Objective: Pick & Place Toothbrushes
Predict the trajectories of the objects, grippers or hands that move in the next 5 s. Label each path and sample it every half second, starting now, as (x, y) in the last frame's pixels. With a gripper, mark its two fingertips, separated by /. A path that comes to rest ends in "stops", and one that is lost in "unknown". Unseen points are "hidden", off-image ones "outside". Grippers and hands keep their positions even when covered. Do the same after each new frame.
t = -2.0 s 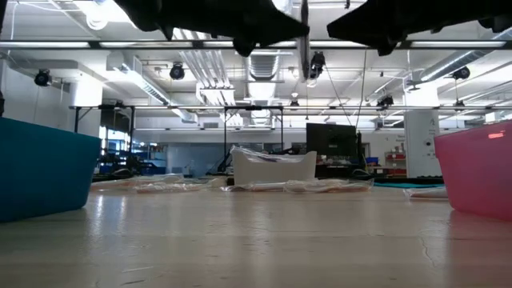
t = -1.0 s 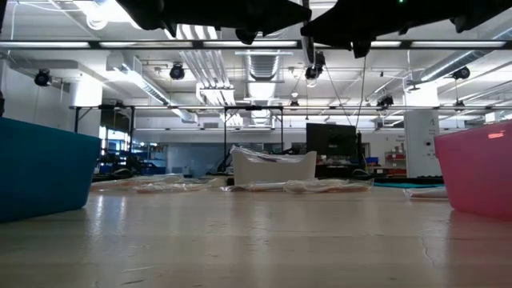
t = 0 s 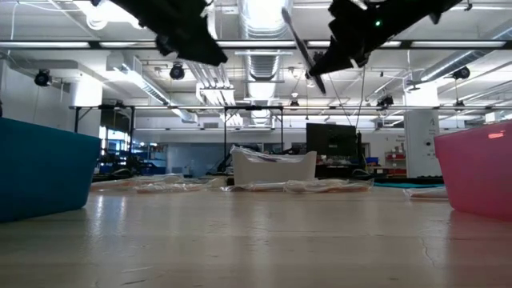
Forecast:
wrapped purple toothbrush: (305, 50) (291, 88) (276, 126) (274, 136) (264, 155) stops
robot's left gripper: (218, 62)/(226, 59) (209, 70)/(216, 59) (211, 65)/(217, 54) (211, 66)/(216, 54) (211, 66)/(216, 54) (211, 66)/(216, 54) (210, 69)/(216, 57) (210, 70)/(215, 59) (189, 99)/(196, 97) (133, 117)/(140, 119) (111, 138)/(116, 143)
robot's right gripper: (311, 73)/(312, 74) (295, 102)/(295, 102) (289, 141)/(289, 141) (289, 148)/(289, 148) (291, 168)/(292, 167) (286, 128)/(291, 128) (284, 84)/(286, 85) (307, 79)/(307, 79) (333, 108)/(333, 108) (319, 96)/(319, 96) (313, 87)/(313, 87)

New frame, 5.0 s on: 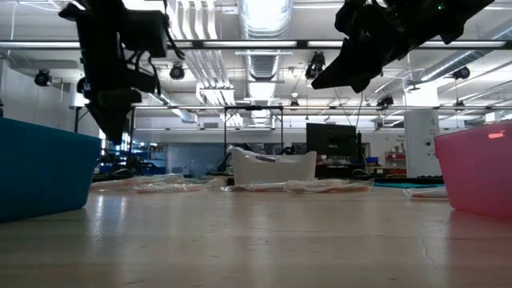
wrapped orange toothbrush: (128, 183) (128, 183) (128, 183) (128, 183) (128, 183) (129, 176) (130, 145) (111, 90) (60, 33) (13, 29) (5, 77)
robot's left gripper: (111, 136)/(117, 141) (118, 154)/(121, 160) (116, 163)/(118, 169) (116, 175)/(117, 181) (115, 184)/(116, 188) (120, 182)/(120, 183) (121, 152)/(121, 152) (115, 101)/(115, 99) (40, 38)/(36, 33) outside outside
robot's right gripper: (313, 87)/(313, 87) (311, 96)/(311, 96) (312, 97)/(312, 97) (314, 101)/(314, 101) stops

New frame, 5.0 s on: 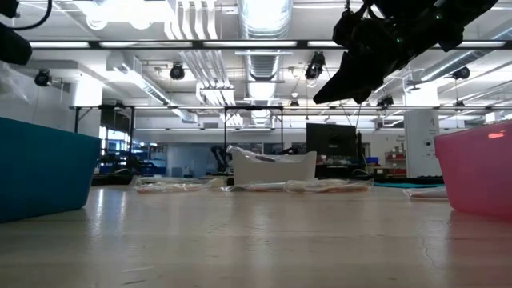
robot's left gripper: outside outside outside outside outside outside (187, 16)/(191, 18) (200, 52)/(203, 55) (232, 100)/(234, 102) (248, 80)/(251, 78) (221, 89)/(224, 86)
robot's right gripper: (314, 102)/(314, 102) (314, 102)/(314, 102) (315, 102)/(315, 102) (315, 102)/(315, 102) (315, 103)/(315, 103) (316, 104)/(316, 104) (320, 111)/(320, 111) (323, 117)/(323, 117) (322, 117)/(322, 117) (322, 116)/(322, 116) (320, 113)/(320, 113)

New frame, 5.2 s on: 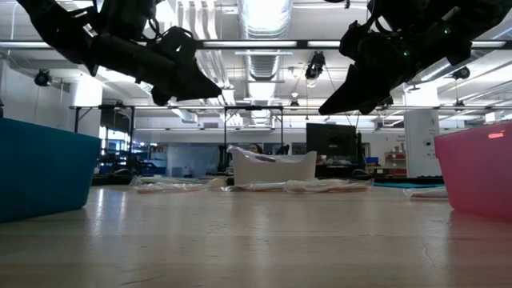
robot's left gripper: (217, 94)/(220, 91) (208, 106)/(212, 105) (188, 122)/(193, 122) (180, 135)/(185, 135) (215, 160)/(217, 160) (238, 169)/(242, 171) (245, 167)/(249, 167) (265, 157)/(269, 156) (230, 164)/(234, 166) (187, 176)/(193, 179) (177, 190)/(184, 192)

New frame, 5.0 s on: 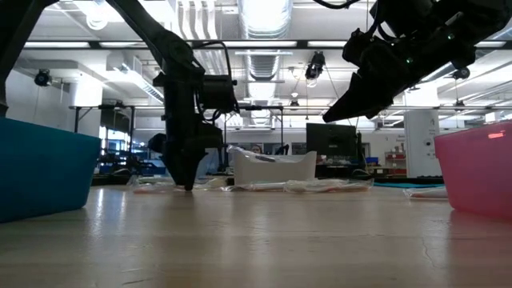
wrapped orange toothbrush with yellow head: (178, 187) (177, 174) (175, 107) (96, 13) (12, 33) (11, 97) (11, 113) (11, 113) (11, 113) (11, 113) hidden
robot's left gripper: (177, 190)/(184, 192) (186, 186)/(186, 186) (202, 106)/(203, 106) outside outside outside outside (84, 25)/(77, 19) (39, 23)/(38, 22) (57, 92)/(57, 92) (66, 101)/(65, 101)

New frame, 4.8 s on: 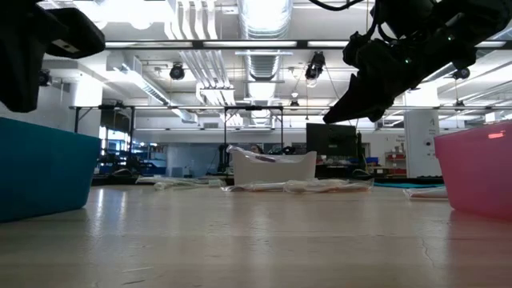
wrapped green toothbrush: (179, 181) (179, 181) (179, 181) (179, 181) (179, 181) (179, 181) (179, 181) (179, 180) (179, 174) (171, 156) (166, 146)
robot's left gripper: (19, 105)/(18, 105) (152, 85)/(151, 85) (184, 107)/(185, 110) (193, 120)/(200, 123) (185, 123)/(194, 125) (176, 140)/(181, 141) (152, 159)/(153, 161) (144, 174)/(145, 177) (140, 183)/(140, 185) (129, 170)/(129, 171) (162, 139)/(162, 138)
robot's right gripper: (324, 122)/(324, 122) (324, 122)/(324, 122) (327, 125)/(327, 125) (327, 125)/(327, 125) (327, 126)/(327, 127) (328, 127)/(328, 127) (328, 128)/(328, 128) (330, 130)/(330, 130) stops

